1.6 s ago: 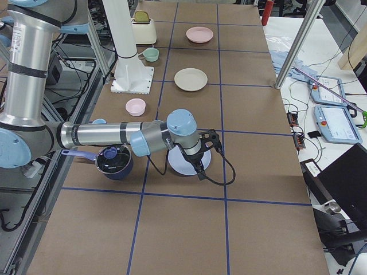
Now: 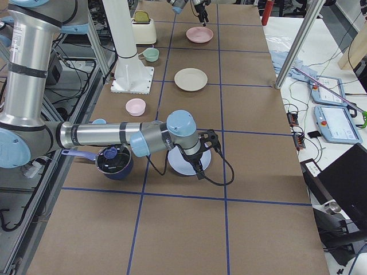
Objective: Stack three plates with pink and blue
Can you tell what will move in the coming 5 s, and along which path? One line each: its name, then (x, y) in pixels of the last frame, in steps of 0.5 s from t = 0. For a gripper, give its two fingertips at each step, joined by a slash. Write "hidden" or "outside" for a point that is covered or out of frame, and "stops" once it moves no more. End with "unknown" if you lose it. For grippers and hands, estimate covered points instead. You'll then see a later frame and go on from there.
pink plate: (200, 34) (198, 36) (197, 37) (196, 42) (196, 49) (194, 61) (191, 74) (191, 77) stops
robot's left gripper: (206, 23)/(204, 27) (204, 29)/(202, 32) (202, 32)/(202, 32) (203, 31)/(202, 31) (205, 35)/(204, 35) (199, 57)/(198, 57) (195, 66)/(195, 67) (202, 56)/(199, 60) (216, 27)/(209, 32) (219, 5)/(211, 10) (218, 3)/(210, 8)
robot's right gripper: (195, 158)/(201, 176) (194, 158)/(201, 176) (194, 158)/(201, 176) (194, 158)/(201, 176) (194, 158)/(201, 176) (194, 158)/(201, 176) (195, 157)/(202, 175) (195, 157)/(201, 175) (195, 151)/(198, 169) (190, 154)/(191, 171) (189, 164)/(189, 179)

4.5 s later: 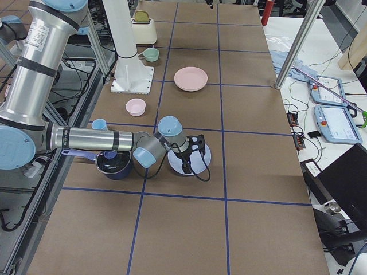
light blue plate: (189, 156) (189, 156) (191, 153) (195, 148) (198, 138) (201, 118) (205, 97) (206, 80) (198, 75) (194, 76) (191, 78)
robot's left gripper: (219, 5)/(211, 10) (218, 3)/(210, 8) (218, 3)/(210, 8) (218, 3)/(210, 8) (217, 0)/(209, 6) outside outside stops
robot's right gripper: (190, 155)/(191, 171) (189, 164)/(189, 179) (189, 169)/(189, 177) (191, 171)/(191, 175) (203, 157)/(203, 157) (212, 139)/(212, 139) (211, 111)/(211, 111) (202, 89)/(202, 89) (195, 83)/(195, 84) (193, 83)/(193, 84) (196, 77)/(195, 87)

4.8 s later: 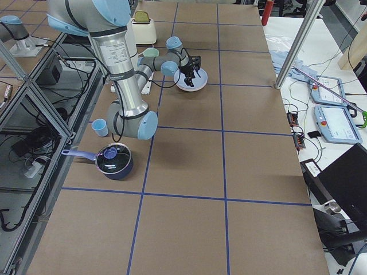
robot's right gripper: (194, 80)/(193, 86) (205, 78)/(204, 89) (214, 97)/(216, 109) (207, 139)/(213, 154) (184, 176)/(188, 195) (177, 183)/(180, 203) stops

